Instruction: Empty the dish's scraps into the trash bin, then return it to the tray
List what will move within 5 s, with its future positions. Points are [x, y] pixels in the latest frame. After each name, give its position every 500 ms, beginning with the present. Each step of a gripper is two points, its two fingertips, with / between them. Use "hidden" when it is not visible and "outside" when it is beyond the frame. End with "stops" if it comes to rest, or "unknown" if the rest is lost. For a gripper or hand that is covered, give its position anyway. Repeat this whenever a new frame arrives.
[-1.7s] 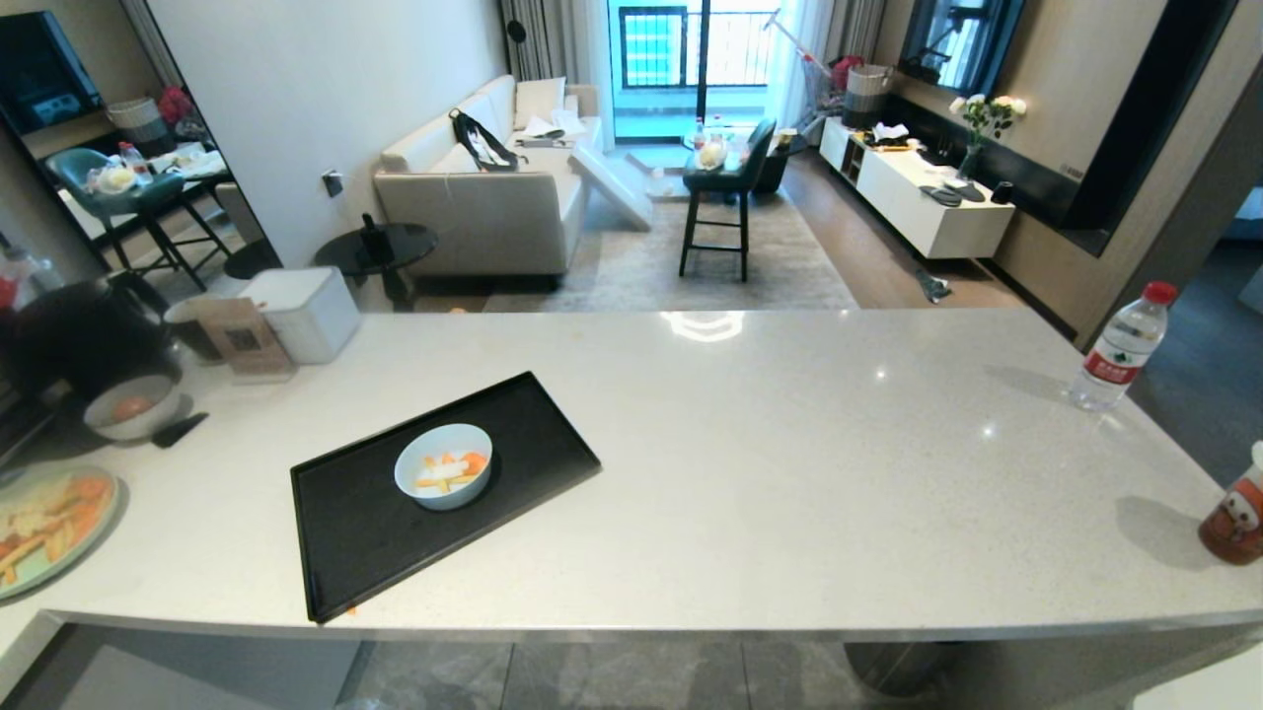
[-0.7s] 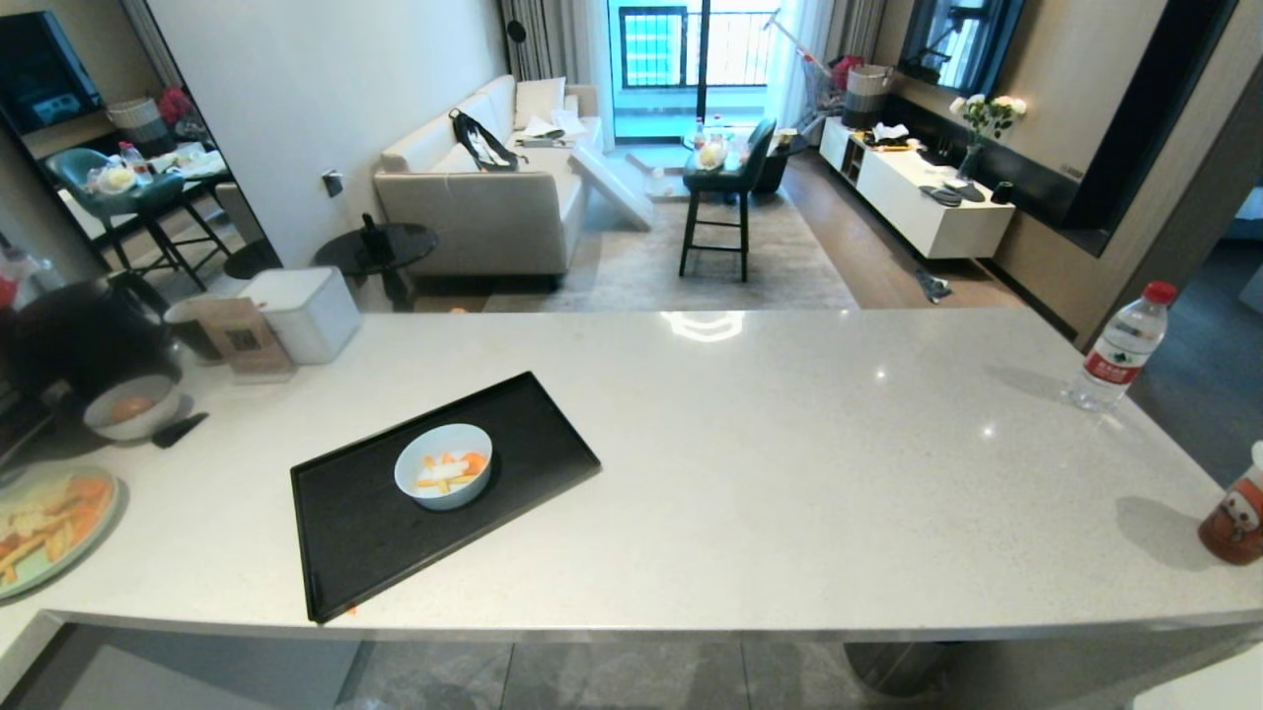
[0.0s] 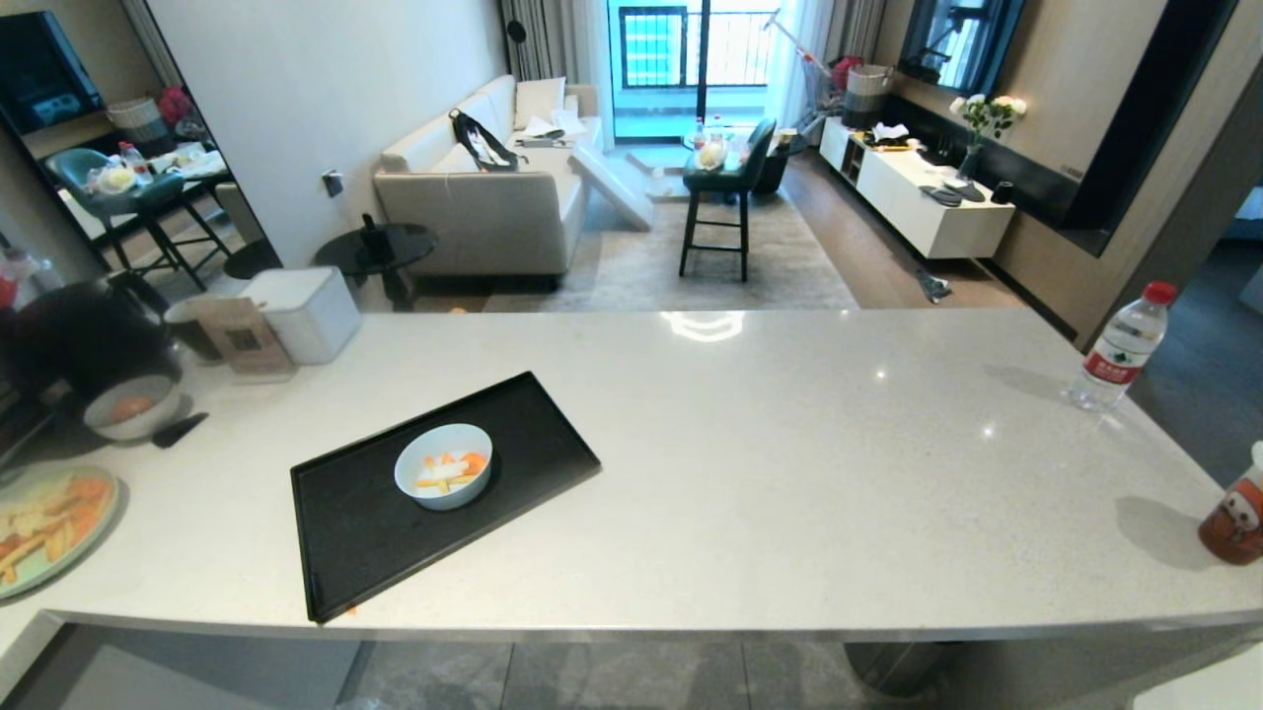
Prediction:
robot's left gripper: outside outside outside [103, 701]/[107, 702] [280, 443]/[283, 443] [335, 422]/[344, 422] [360, 420]/[421, 414] [325, 452]/[404, 436] [312, 478]/[398, 457] [321, 482]/[412, 460] [341, 483]/[427, 465]

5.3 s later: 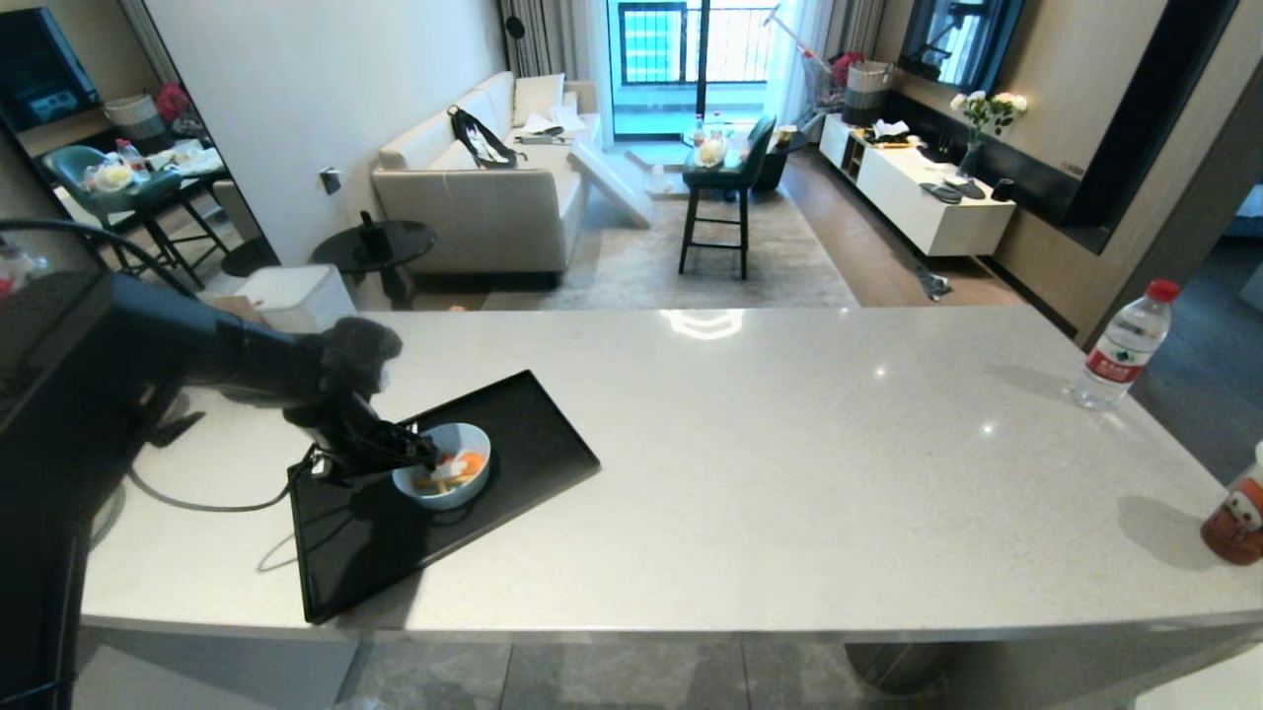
light blue bowl with food scraps: [444, 465] [444, 465] [444, 465] [445, 465] [445, 466] [440, 468] [434, 468] [427, 469] [408, 465] [374, 471] [318, 541]
robot's left gripper: [350, 485]/[433, 469] [334, 490]/[418, 477] [334, 491]/[418, 478] [338, 496]/[422, 483] [340, 499]/[425, 485] [362, 496]/[403, 489] [396, 503]/[398, 502] [394, 494]/[397, 494] [355, 485]/[358, 484] [328, 483]/[331, 481] [244, 559]/[248, 558]

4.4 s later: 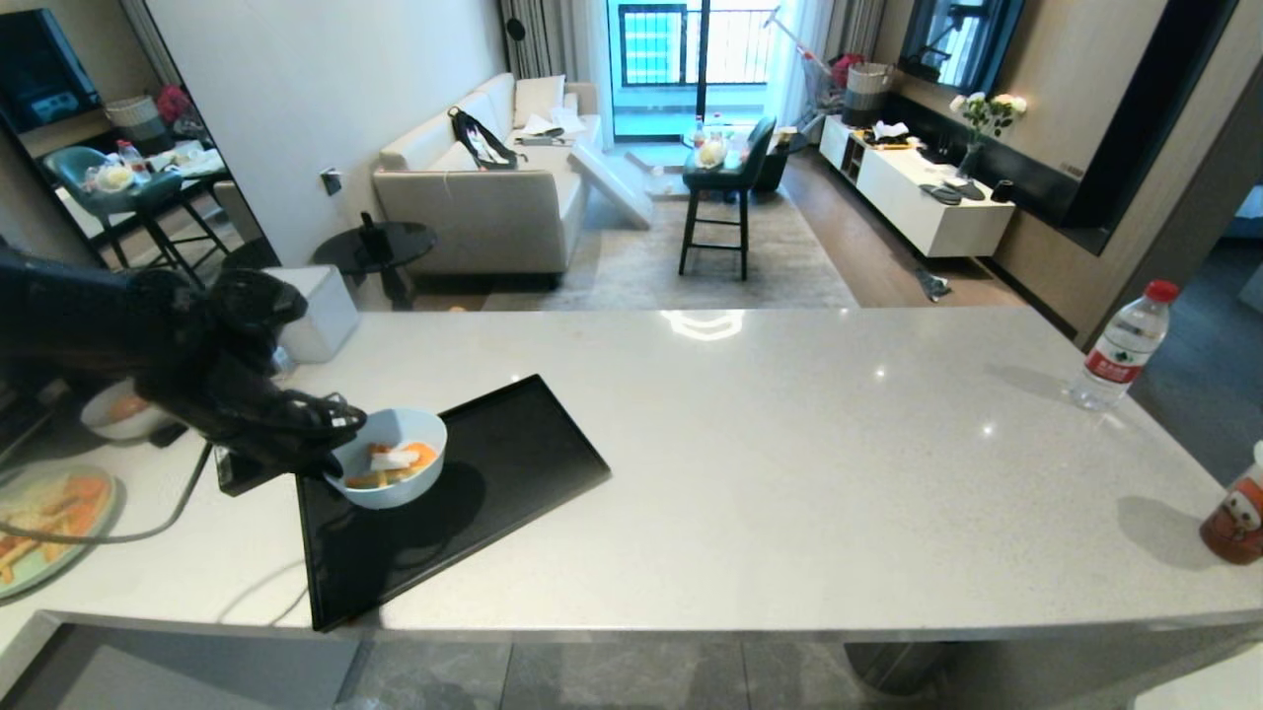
light blue bowl with food scraps: [385, 458] [329, 527] [274, 597] [231, 654] [232, 672] [233, 689] [236, 688] [241, 677] [247, 674] [252, 680] [253, 687]
robot's left gripper: [335, 478]/[338, 477] [263, 536]/[266, 535] [194, 625]/[198, 623] [158, 693]/[162, 690] outside outside outside outside outside outside outside

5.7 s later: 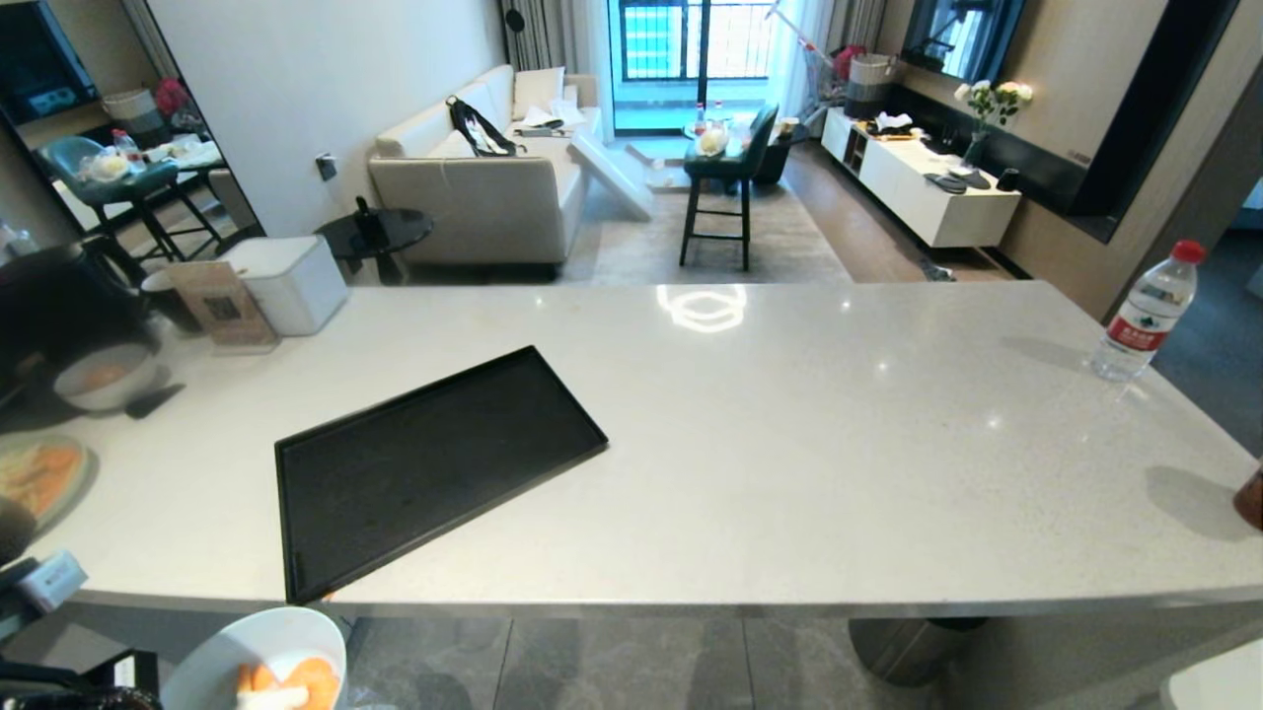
black rectangular tray: [422, 465] [412, 447] [395, 413] [368, 358] [338, 295] [311, 241] [303, 225] [300, 221] [300, 221] [300, 221] [310, 213]

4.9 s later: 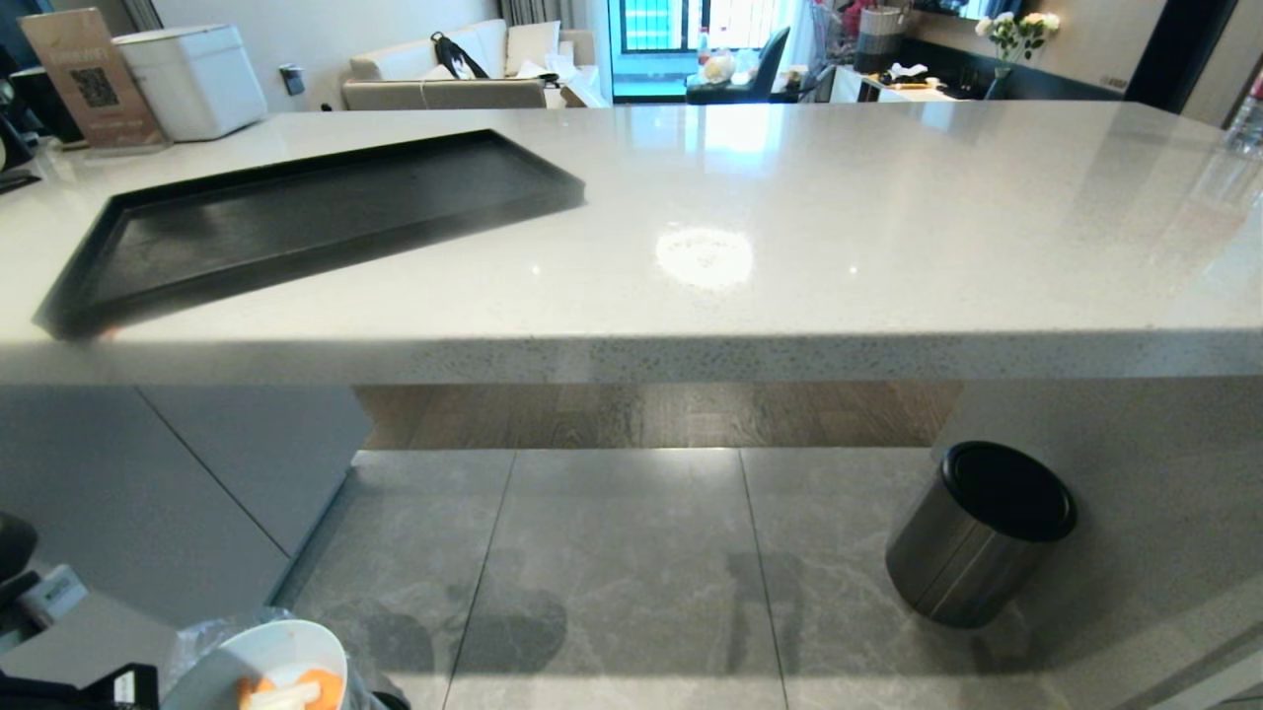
light blue bowl with food scraps: [251, 702] [251, 702] [252, 701] [253, 700] [254, 700] [255, 700] [257, 702] [262, 700] [266, 700] [270, 694] [276, 693]
black rectangular tray: [300, 221] [339, 193] [370, 173] [399, 154] [399, 154] [432, 152] [634, 143] [857, 142] [905, 142] stops

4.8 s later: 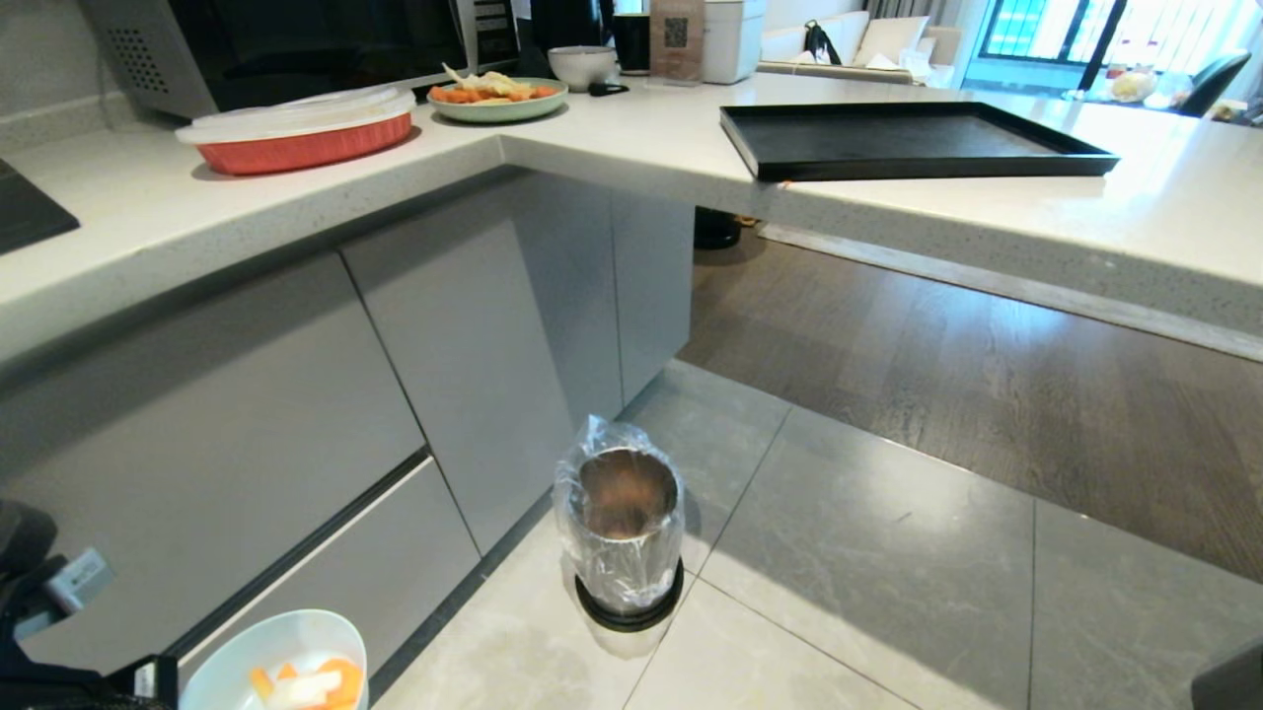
light blue bowl with food scraps: [272, 692] [280, 694] [284, 696] [283, 695] [282, 694] [287, 697] [294, 694] [298, 682] stops
black rectangular tray: [906, 142] [906, 142] [906, 142] [857, 143] [808, 144] [799, 143] [807, 128] [831, 75] [864, 10] hidden hidden

